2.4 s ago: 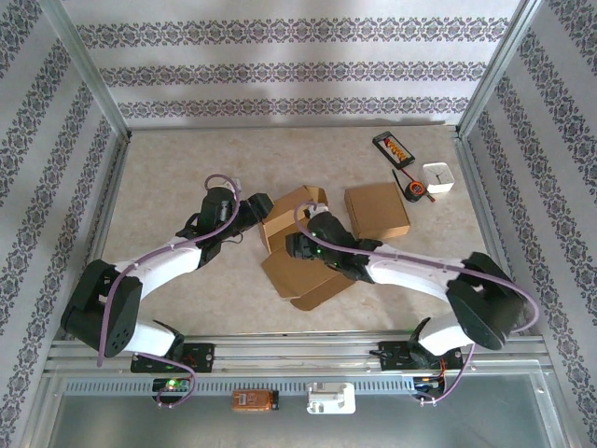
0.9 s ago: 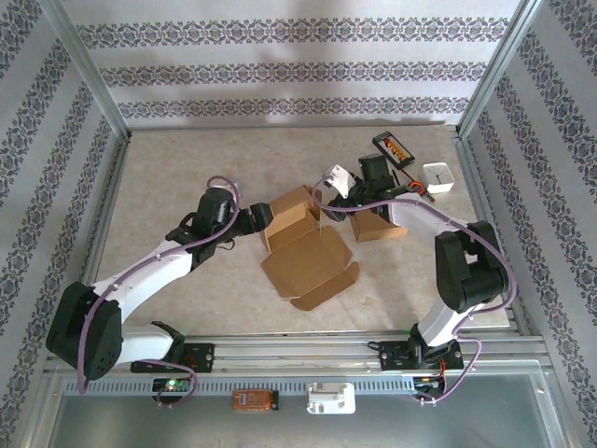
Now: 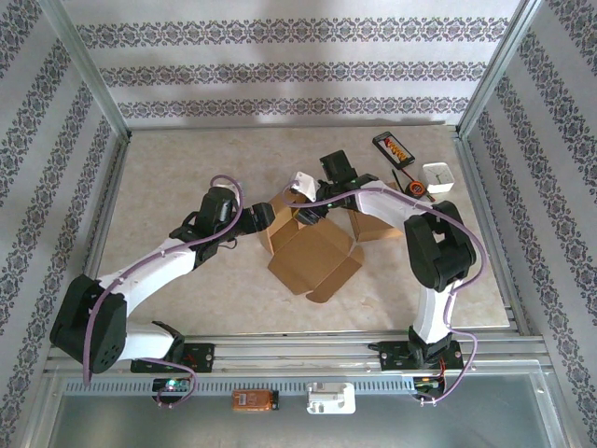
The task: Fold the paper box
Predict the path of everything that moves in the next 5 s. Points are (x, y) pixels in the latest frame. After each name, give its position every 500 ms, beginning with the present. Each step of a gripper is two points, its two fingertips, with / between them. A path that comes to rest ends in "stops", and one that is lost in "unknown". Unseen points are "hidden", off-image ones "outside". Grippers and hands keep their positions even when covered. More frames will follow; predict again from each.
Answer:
brown cardboard box with hinged lid: (307, 242) (301, 247) (296, 247) (288, 249) (285, 248) (293, 242) (315, 231) (330, 228) (325, 236) (321, 238) (320, 238)
robot's left gripper: (253, 216)/(272, 212) (250, 216)/(270, 212) (250, 217)/(270, 212) (249, 214)/(269, 210) (248, 214)/(268, 209) (238, 213)/(259, 208) (183, 201)/(209, 198) (183, 211)/(211, 207) (188, 212)/(216, 209) (195, 212)/(224, 211) (228, 204)/(254, 216)
robot's right gripper: (295, 215)/(302, 199) (282, 221)/(290, 210) (281, 215)/(287, 211) (282, 215)/(284, 213) (279, 213)/(281, 212) (282, 213)/(283, 212) (285, 186)/(285, 184) (284, 236)/(283, 235) (281, 258)/(276, 251) (278, 243)/(269, 228) (310, 199)/(335, 186)

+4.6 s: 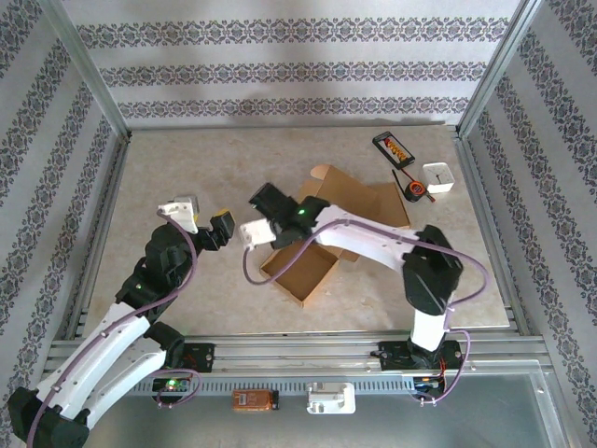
brown cardboard box with hinged lid: (320, 238) (320, 238) (323, 237) (326, 235) (327, 236) (321, 247) (317, 247) (313, 244) (308, 242) (296, 236) (285, 221)
robot's left gripper: (199, 210)/(228, 211) (240, 208)/(263, 222) (263, 223)/(282, 240) (265, 224)/(284, 241) (264, 223)/(284, 240) (250, 208)/(275, 219) (236, 208)/(262, 215) (250, 222)/(271, 227) (262, 224)/(269, 225) (255, 209)/(259, 210) (250, 188)/(255, 190)
robot's right gripper: (276, 235)/(270, 216) (328, 204)/(353, 201) (361, 211)/(390, 222) (370, 224)/(396, 237) (368, 226)/(383, 235) (363, 220)/(363, 220) (336, 204)/(337, 204) (332, 204)/(333, 203) (329, 201)/(330, 201) (316, 201)/(317, 200) (298, 199)/(306, 195)

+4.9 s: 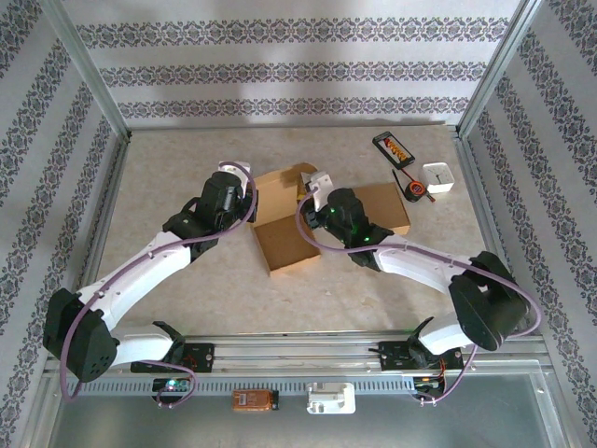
brown cardboard box with hinged lid: (285, 221) (285, 221) (290, 223) (292, 224) (289, 224) (286, 224) (282, 220) (278, 213) (277, 212) stops
robot's left gripper: (249, 191)/(254, 192) (255, 183)/(261, 186) (258, 186)/(264, 189) (251, 187)/(268, 196) (239, 192)/(259, 197) (248, 201)/(251, 202) (239, 191)/(241, 191) (240, 179)/(245, 180) (239, 179)/(252, 184) (226, 185)/(241, 189) (227, 191)/(236, 194)
robot's right gripper: (300, 197)/(305, 194) (317, 192)/(343, 178) (311, 181)/(328, 158) (310, 180)/(316, 169) (307, 183)/(310, 175) (304, 179)/(306, 176) (295, 169)/(295, 168) (291, 178)/(306, 159) (296, 177)/(305, 160) (298, 174)/(301, 170) (298, 174)/(299, 172)

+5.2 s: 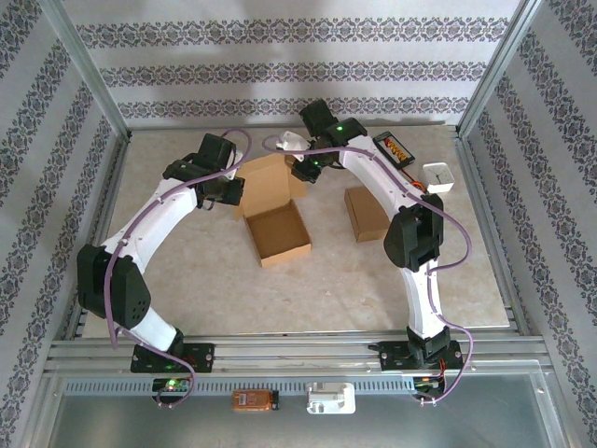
brown cardboard box with hinged lid: (272, 212) (270, 200) (268, 195) (267, 197) (265, 204) (263, 209) (262, 212) (261, 218) stops
robot's left gripper: (233, 193)/(234, 193) (231, 181)/(231, 181) (232, 180)/(232, 180) (234, 177)/(234, 177) (233, 184)/(234, 184) (233, 191)/(234, 191) (232, 194)/(233, 194) (234, 213)/(239, 212) (225, 224)/(244, 219) (223, 229)/(243, 224) (201, 212)/(219, 200)
robot's right gripper: (297, 174)/(299, 171) (287, 163)/(288, 162) (283, 165)/(284, 165) (286, 169)/(286, 169) (285, 179)/(286, 179) (284, 186)/(286, 186) (283, 189)/(284, 189) (285, 202)/(288, 202) (284, 217)/(294, 215) (284, 215)/(305, 209) (281, 180)/(312, 172)

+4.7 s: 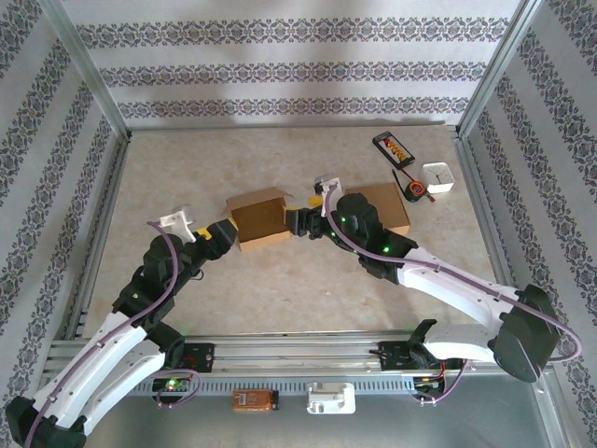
robot's left gripper: (217, 227)/(234, 222) (209, 203)/(230, 190) (209, 205)/(227, 191) (228, 215)/(235, 210) (223, 215)/(239, 203) (232, 222)/(240, 216) (228, 224)/(240, 216) (233, 226)/(242, 220) (232, 235)/(240, 229) (222, 233)/(237, 224) (233, 230)/(241, 225)
robot's right gripper: (287, 210)/(308, 202) (286, 171)/(316, 166) (277, 187)/(293, 189) (278, 209)/(290, 211) (276, 197)/(292, 199) (272, 210)/(285, 210) (272, 209)/(287, 210) (273, 213)/(286, 213) (276, 224)/(288, 223) (274, 218)/(289, 216) (276, 219)/(288, 219)

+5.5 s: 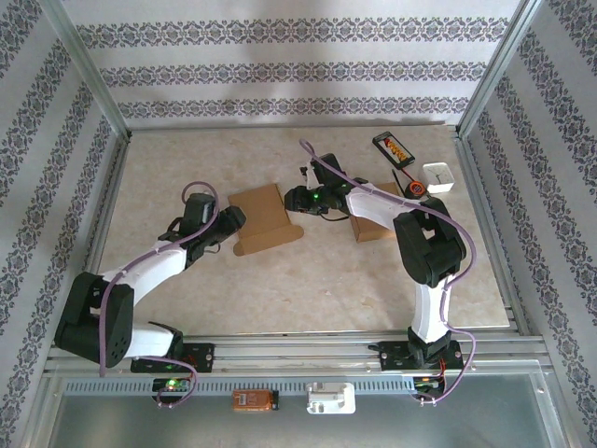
brown cardboard box with hinged lid: (263, 219) (262, 219) (262, 218) (266, 216) (269, 211) (273, 207) (265, 194) (257, 193) (254, 190) (259, 198) (264, 207)
robot's left gripper: (229, 225)/(241, 216) (226, 226)/(244, 214) (226, 233)/(243, 220) (238, 229)/(252, 215) (246, 228)/(256, 216) (253, 220)/(260, 211) (242, 205)/(252, 196) (237, 208)/(247, 198) (238, 205)/(247, 195) (233, 203)/(246, 187) (190, 186)/(218, 187)
robot's right gripper: (286, 205)/(296, 207) (285, 213)/(292, 215) (287, 213)/(290, 214) (293, 211)/(296, 212) (294, 210)/(297, 212) (297, 207)/(305, 211) (278, 203)/(298, 192) (267, 235)/(271, 206) (264, 208)/(267, 190) (265, 208)/(268, 194) (276, 220)/(274, 202)

